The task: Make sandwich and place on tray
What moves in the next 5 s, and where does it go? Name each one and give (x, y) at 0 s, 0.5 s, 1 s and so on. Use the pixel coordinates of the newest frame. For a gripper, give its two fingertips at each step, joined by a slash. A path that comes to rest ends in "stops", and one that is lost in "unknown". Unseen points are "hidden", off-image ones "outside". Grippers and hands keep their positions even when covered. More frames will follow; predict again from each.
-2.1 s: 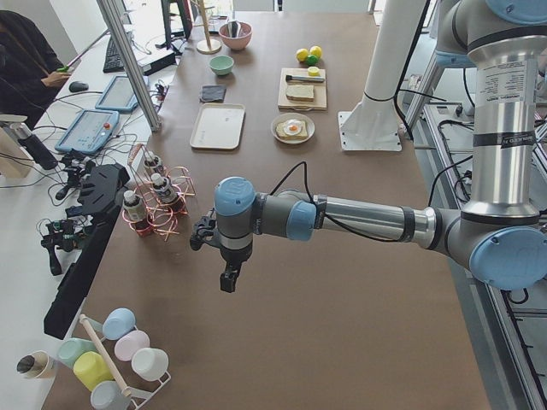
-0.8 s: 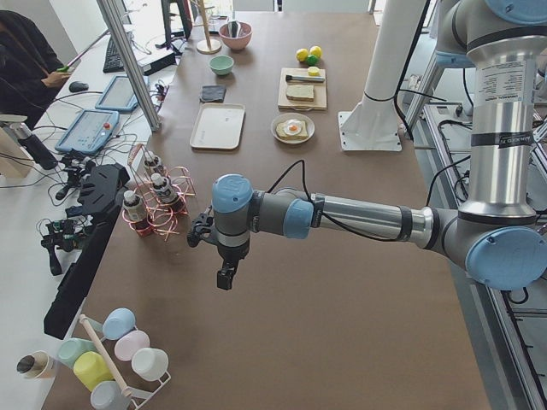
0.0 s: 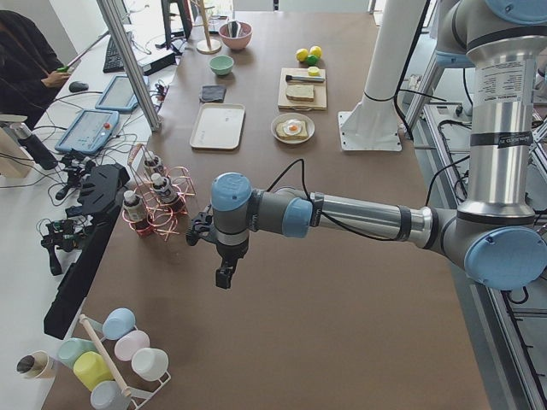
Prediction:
robot's left gripper: (227, 286)/(239, 259) (224, 285)/(237, 258) (223, 285)/(236, 259) (223, 285)/(236, 259) (223, 284)/(236, 257) (223, 284)/(236, 257) (223, 282)/(236, 255) (226, 275)/(240, 250) (222, 269)/(237, 245) (206, 244)/(224, 223) (207, 214)/(223, 195)
robot's right gripper: (278, 14)/(278, 7) (276, 13)/(276, 7) (275, 13)/(275, 7) (276, 14)/(276, 8) (276, 14)/(276, 9) (277, 14)/(277, 9) (275, 14)/(275, 8) (270, 13)/(269, 7) (267, 14)/(268, 10) (266, 17)/(267, 13) (265, 27)/(267, 24)

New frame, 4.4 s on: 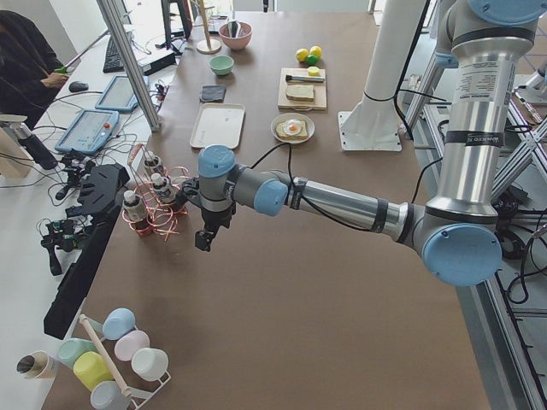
robot's left gripper: (208, 251)/(226, 230) (207, 219)/(223, 201) (207, 198)/(222, 180) (213, 193)/(226, 174) (218, 198)/(230, 179) (219, 199)/(231, 180) stops
robot's right gripper: (266, 16)/(267, 11) (265, 25)/(267, 22) (268, 37)/(270, 36) (274, 57)/(276, 55) (285, 74)/(287, 71) (295, 84)/(296, 81) (300, 87)/(300, 83) (302, 89)/(302, 85) stops

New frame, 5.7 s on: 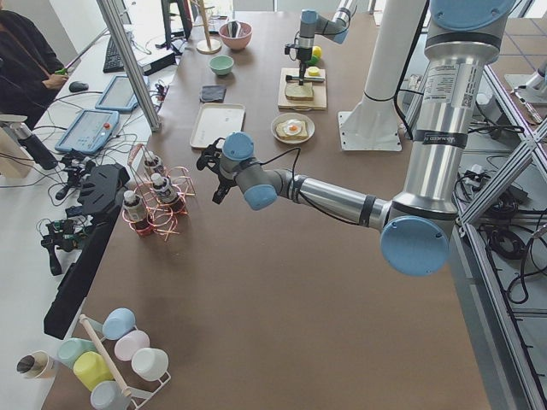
plain bread slice: (299, 91) (297, 92) (295, 94) (293, 96) (291, 106) (290, 116) (288, 124) stops
robot's right gripper: (300, 88)/(300, 88) (298, 80)/(298, 80) (294, 79)/(294, 79) (296, 96)/(297, 96) (293, 108)/(293, 108) (290, 117)/(290, 117) (291, 119)/(291, 119) (294, 120)/(294, 120) (295, 120)/(296, 120) (292, 117)/(294, 118) (288, 105)/(291, 107)

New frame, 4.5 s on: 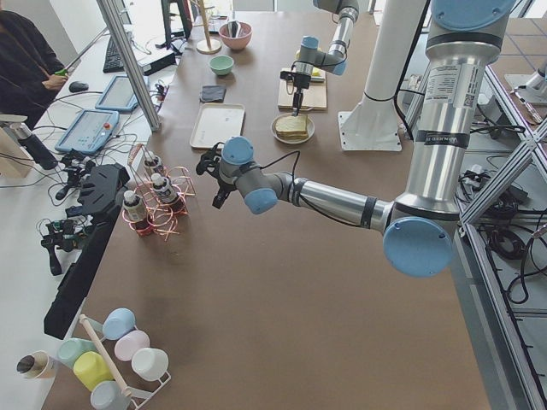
robot's left gripper: (219, 205)/(231, 186) (218, 207)/(230, 187) (220, 198)/(230, 177) (240, 158)/(247, 138) (263, 138)/(267, 119) (266, 146)/(269, 128) (269, 150)/(272, 133) (278, 149)/(281, 135) (282, 149)/(284, 141) (286, 149)/(288, 142) (292, 147)/(294, 141)
robot's right gripper: (292, 117)/(294, 118) (288, 105)/(291, 107) (273, 92)/(278, 92) (264, 80)/(271, 79) (261, 64)/(267, 60) (268, 54)/(271, 47) (270, 40)/(271, 30) (273, 30)/(273, 21) stops

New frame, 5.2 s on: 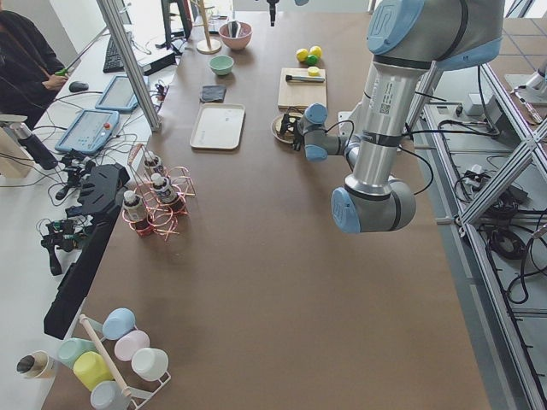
plain bread slice: (291, 126) (293, 120) (294, 114) (281, 109) (267, 105) (253, 100) (233, 105) (213, 110) (212, 114) (214, 116) (216, 117)
round white plate with egg toast: (292, 128) (294, 122) (296, 116) (284, 111) (270, 107) (256, 103) (236, 107) (216, 113) (215, 116) (217, 119) (218, 120)
robot's left gripper: (293, 147)/(294, 143) (295, 140)/(295, 138) (294, 134)/(294, 133) (288, 125)/(288, 124) (279, 122)/(278, 121) (260, 119)/(259, 118) (237, 123)/(237, 123) (222, 129)/(222, 128) (223, 132)/(222, 131) (225, 133)/(225, 132) (226, 136)/(224, 131)

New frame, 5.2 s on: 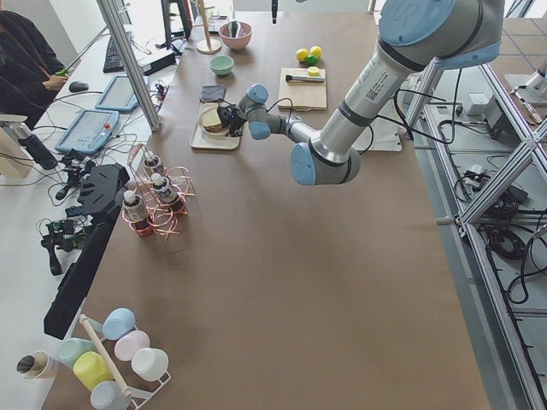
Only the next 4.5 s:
robot's left gripper: (226, 137)/(224, 130) (224, 135)/(217, 119) (223, 137)/(218, 118) (226, 146)/(226, 128) (216, 172)/(220, 153) (196, 212)/(208, 192) (206, 238)/(215, 215) (208, 270)/(220, 244) (220, 280)/(229, 251) (227, 285)/(235, 256)
robot's right gripper: (275, 26)/(276, 18) (275, 26)/(276, 18) (275, 25)/(276, 18) (277, 20)/(277, 13) (278, 14)/(278, 7) (279, 11)/(280, 3) stops

